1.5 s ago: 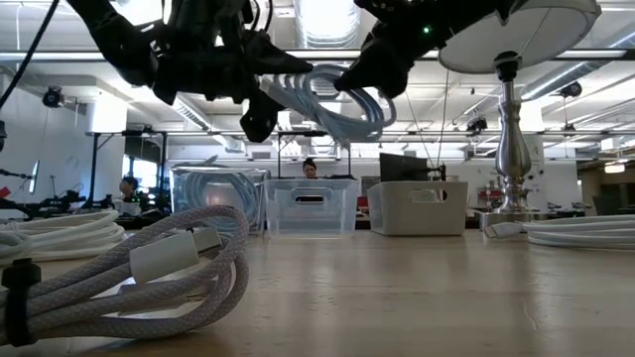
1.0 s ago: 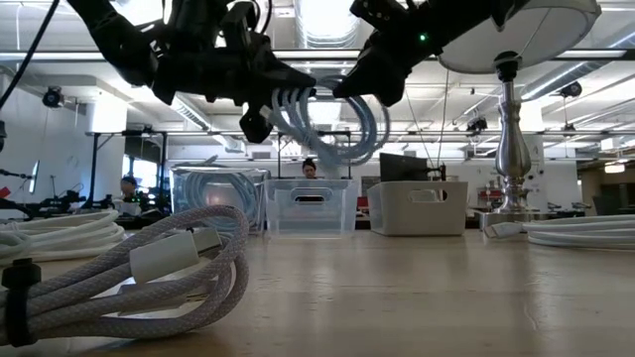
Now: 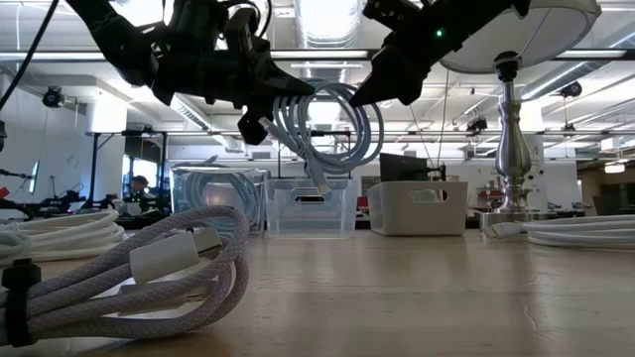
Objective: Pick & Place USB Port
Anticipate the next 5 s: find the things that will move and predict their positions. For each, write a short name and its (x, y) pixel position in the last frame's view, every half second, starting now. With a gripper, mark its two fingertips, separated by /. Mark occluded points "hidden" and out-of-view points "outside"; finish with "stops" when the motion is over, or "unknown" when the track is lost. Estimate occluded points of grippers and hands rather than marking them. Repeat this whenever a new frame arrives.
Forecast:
coiled blue cable: (326, 130) (293, 131) (260, 132) (233, 138) (233, 163) (232, 180) (226, 188) (222, 194) stops
robot's left gripper: (314, 97)/(314, 94) (305, 84)/(305, 82) (242, 80)/(243, 78) (233, 120)/(234, 119) (244, 158)/(245, 157) (224, 154)/(230, 148) (213, 124)/(220, 119) (229, 125)/(232, 118) (197, 135)/(190, 129) (131, 193)/(118, 189) (104, 241)/(90, 240)
robot's right gripper: (352, 103)/(358, 95) (361, 77)/(366, 71) (375, 78)/(380, 75) (373, 90)/(378, 85) (374, 94)/(379, 88) (374, 94)/(379, 89) (374, 94)/(379, 89) stops

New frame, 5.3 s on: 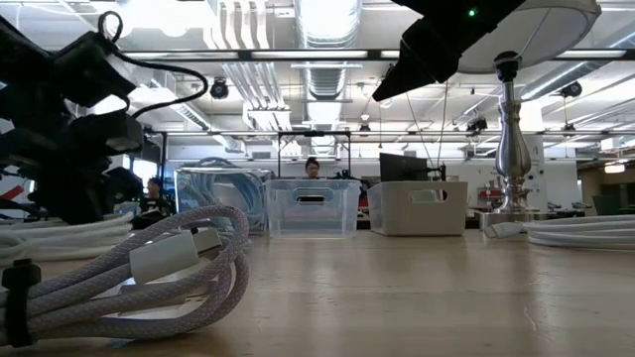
coiled blue cable: (222, 194) (222, 194) (222, 194) (222, 194) (220, 194) (210, 195) stops
coiled white cable: (62, 237) (157, 148) (253, 90) (305, 119) (305, 170) (295, 188) (295, 194) (293, 198) stops
small pale blue cable bundle: (210, 241) (230, 241) stops
translucent plastic bin: (313, 208) (313, 208) (313, 208) (313, 208) (312, 208) (308, 207) (301, 207) stops
robot's left gripper: (110, 240)/(106, 240) (201, 144)/(200, 144) (259, 74)/(259, 74) (306, 100)/(307, 101) (298, 150)/(299, 152) (289, 164)/(290, 167) (302, 160)/(305, 168) (313, 164)/(315, 172) (313, 149)/(315, 156) (296, 125)/(300, 129) (289, 145)/(292, 149)
robot's right gripper: (376, 98)/(380, 94) (375, 98)/(380, 94) (378, 103)/(382, 98) (379, 105)/(383, 100) (387, 120)/(390, 113) (387, 120)/(390, 113) (387, 120)/(390, 113) (387, 120)/(390, 113) (426, 153)/(426, 148) (552, 192)/(553, 190) (608, 223)/(605, 218)

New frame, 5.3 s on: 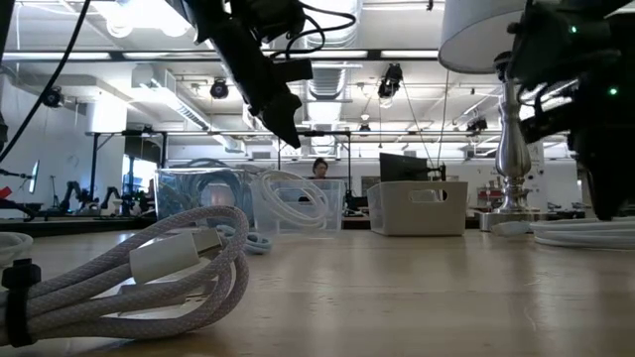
coiled white cable: (587, 233) (591, 234) (587, 235) (503, 182) (441, 164) (395, 170) (376, 172) (376, 172) (379, 175) (376, 174) (373, 180)
robot's left gripper: (293, 142)/(296, 146) (293, 142)/(296, 146) (293, 143)/(296, 147) (314, 144)/(317, 141) (349, 114)/(353, 104) (340, 129)/(344, 118) (331, 142)/(336, 133) (328, 147)/(333, 138) (326, 150)/(333, 138) (336, 161)/(345, 150) (340, 159)/(343, 154)
robot's right gripper: (605, 220)/(602, 214) (626, 240)/(622, 230) (613, 243)/(611, 236) (522, 202)/(522, 201) (424, 156)/(424, 156) (383, 147)/(383, 146) (381, 142)/(381, 141) (382, 143)/(382, 142) (388, 148)/(389, 147) (384, 146)/(385, 145) (383, 147)/(385, 144)

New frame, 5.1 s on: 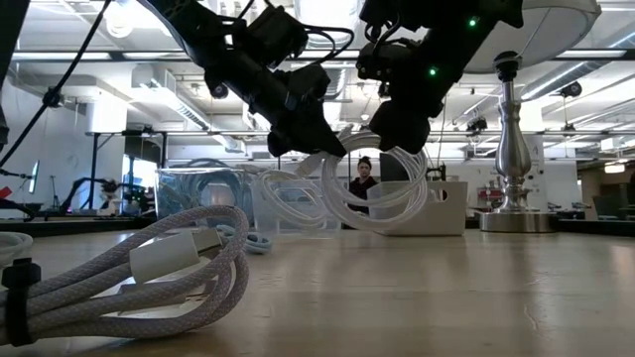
coiled white cable: (292, 199) (292, 199) (292, 199) (292, 199) (297, 200) (311, 202) stops
coiled white cable: (372, 181) (372, 175) (368, 137) (306, 115) (309, 172) (312, 196) (314, 203) stops
translucent plastic bin: (299, 207) (299, 207) (299, 207) (299, 207) (302, 206) (314, 206) stops
robot's left gripper: (340, 158)/(343, 155) (340, 158)/(343, 154) (334, 118)/(336, 113) (280, 95)/(284, 93) (285, 147)/(290, 146) (278, 171)/(287, 169) (280, 153)/(291, 151) (281, 127)/(282, 120) (246, 164)/(236, 159) (238, 197)/(222, 197) (237, 212)/(221, 215)
robot's right gripper: (383, 147)/(385, 143) (374, 137)/(379, 128) (404, 114)/(407, 105) (433, 100)/(438, 95) (447, 100)/(451, 98) (440, 102)/(444, 99) (440, 102)/(444, 100) (435, 98)/(439, 96) (423, 84)/(427, 82) (415, 73)/(419, 71) (415, 73)/(419, 71)

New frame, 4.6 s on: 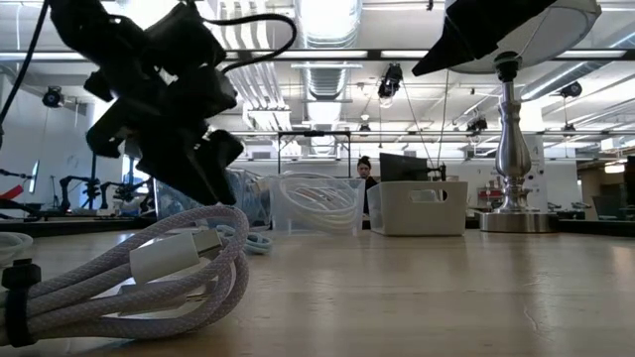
small pale blue cable bundle: (230, 241) (232, 241) (244, 239) (290, 203) (323, 160) (356, 116) (366, 98) (370, 87) (370, 87) (370, 88) (392, 122)
robot's left gripper: (233, 204)/(217, 204) (238, 221)/(223, 224) (242, 244)/(229, 251) (276, 210)/(273, 211) (340, 123)/(341, 124) (338, 121)/(339, 122) (348, 107)/(350, 107) (353, 99)/(354, 99) (352, 100)/(354, 99) (349, 106)/(352, 103) (348, 107)/(352, 105)
robot's right gripper: (415, 73)/(419, 71) (415, 73)/(419, 71) (415, 73)/(419, 71) (411, 73)/(415, 70) (390, 88)/(389, 84) (385, 78)/(381, 76) (385, 84)/(381, 80) (384, 85)/(382, 82) (383, 84)/(383, 83) (384, 84)/(383, 84) (407, 122)/(407, 121)

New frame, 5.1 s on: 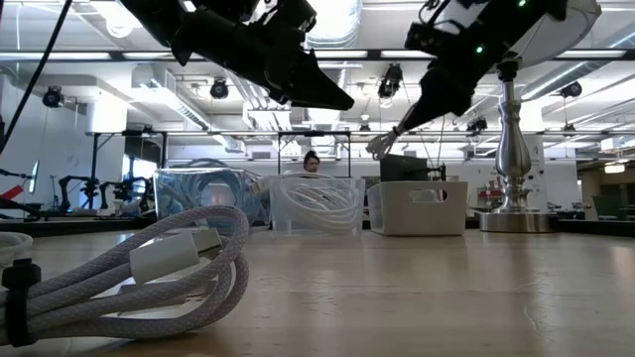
small pale blue cable bundle: (398, 131) (415, 150) (413, 167) (411, 184) (409, 201) hidden hidden hidden hidden hidden hidden
robot's left gripper: (348, 107)/(352, 105) (348, 107)/(352, 105) (348, 107)/(352, 105) (345, 112)/(350, 109) (342, 118)/(346, 116) (334, 120)/(338, 116) (283, 121)/(284, 114) (201, 145)/(194, 134) (36, 183)/(21, 165) outside outside
robot's right gripper: (407, 127)/(408, 126) (420, 147)/(422, 146) (411, 189)/(412, 188) (400, 206)/(402, 206) (393, 200)/(401, 197) (395, 193)/(405, 189) (389, 178)/(398, 176) (387, 173)/(396, 171) (386, 171)/(394, 169) (349, 134)/(356, 134) (333, 126)/(339, 127)

